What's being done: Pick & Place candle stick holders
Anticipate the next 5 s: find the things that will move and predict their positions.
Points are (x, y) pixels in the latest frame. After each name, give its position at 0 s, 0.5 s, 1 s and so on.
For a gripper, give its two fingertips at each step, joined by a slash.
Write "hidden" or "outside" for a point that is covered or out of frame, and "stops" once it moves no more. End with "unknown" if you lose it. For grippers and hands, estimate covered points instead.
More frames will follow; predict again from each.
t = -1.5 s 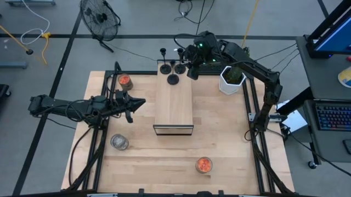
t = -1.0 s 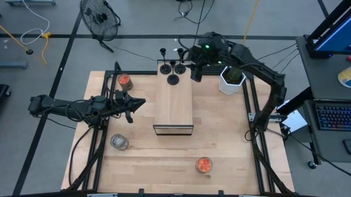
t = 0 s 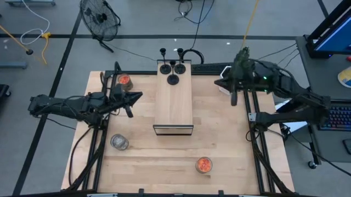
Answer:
robot's left gripper: (143, 93)/(143, 94) (138, 83)/(139, 83) (135, 81)/(136, 82) (126, 76)/(127, 76) (125, 75)/(126, 75) (129, 78)/(130, 78) (127, 79)/(133, 81) (127, 82)/(133, 84) (126, 81)/(132, 83) (129, 84)/(131, 85) (129, 84)/(130, 84)
robot's right gripper: (214, 82)/(214, 82) (221, 86)/(221, 86) (226, 87)/(226, 87) stops

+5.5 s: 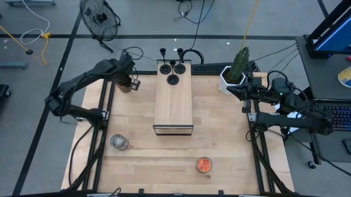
glass jar with orange candle: (124, 85) (137, 88) (149, 90) (160, 93) (162, 96) stops
robot's left gripper: (129, 85)/(129, 85) (131, 93)/(131, 93) (146, 88)/(146, 88) (164, 94)/(164, 94) (166, 101)/(166, 101) (168, 98)/(168, 98) (169, 99)/(169, 99) (169, 98)/(170, 99) (170, 97)/(171, 98) (168, 95)/(169, 95) (160, 102)/(161, 103)

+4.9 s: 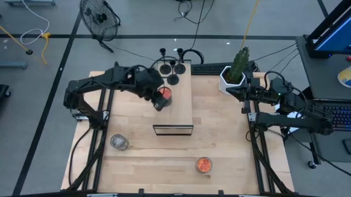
robot's left gripper: (163, 98)/(164, 99) (144, 115)/(146, 116) (140, 124)/(141, 125) (139, 126)/(140, 127) (135, 133)/(136, 134) (126, 138)/(127, 138) (121, 137)/(125, 139) (119, 140)/(127, 143) (118, 143)/(125, 145) (124, 145)/(126, 145) (125, 146)/(125, 146)
robot's right gripper: (226, 89)/(226, 89) (226, 91)/(226, 91) (225, 92)/(225, 92) (225, 96)/(225, 96) (225, 97)/(225, 97) (226, 96)/(226, 96) (226, 96)/(226, 96) (226, 96)/(226, 96) (225, 96)/(225, 96) stops

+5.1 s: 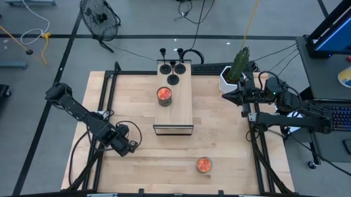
clear gray glass candle holder: hidden hidden hidden (129, 135) (134, 129) (145, 120) (158, 112) (168, 109) (172, 111) stops
robot's left gripper: (125, 146)/(125, 146) (126, 146)/(126, 146) (125, 143)/(125, 143) (129, 137)/(129, 137) (132, 130)/(132, 130) (142, 122)/(142, 122) (157, 113)/(157, 113) (168, 111)/(168, 111) (172, 112)/(172, 112) (173, 112)/(173, 112) (174, 115)/(174, 115)

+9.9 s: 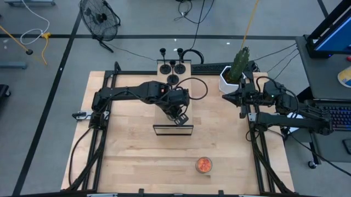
robot's left gripper: (178, 113)/(178, 113) (178, 114)/(179, 114) (179, 113)/(179, 114) (179, 113)/(179, 114) (178, 111)/(182, 116) (177, 105)/(181, 111) (164, 111)/(168, 119) (167, 116)/(170, 124) (157, 115)/(159, 123) (146, 115)/(147, 122) (137, 113)/(137, 120)
robot's right gripper: (222, 96)/(222, 96) (222, 96)/(222, 96) (222, 96)/(222, 96) (222, 96)/(222, 96) (222, 96)/(222, 96) (223, 99)/(223, 99) (225, 109)/(225, 109) (221, 117)/(221, 117) (217, 118)/(217, 118) (210, 124)/(210, 124) (207, 137)/(207, 137)

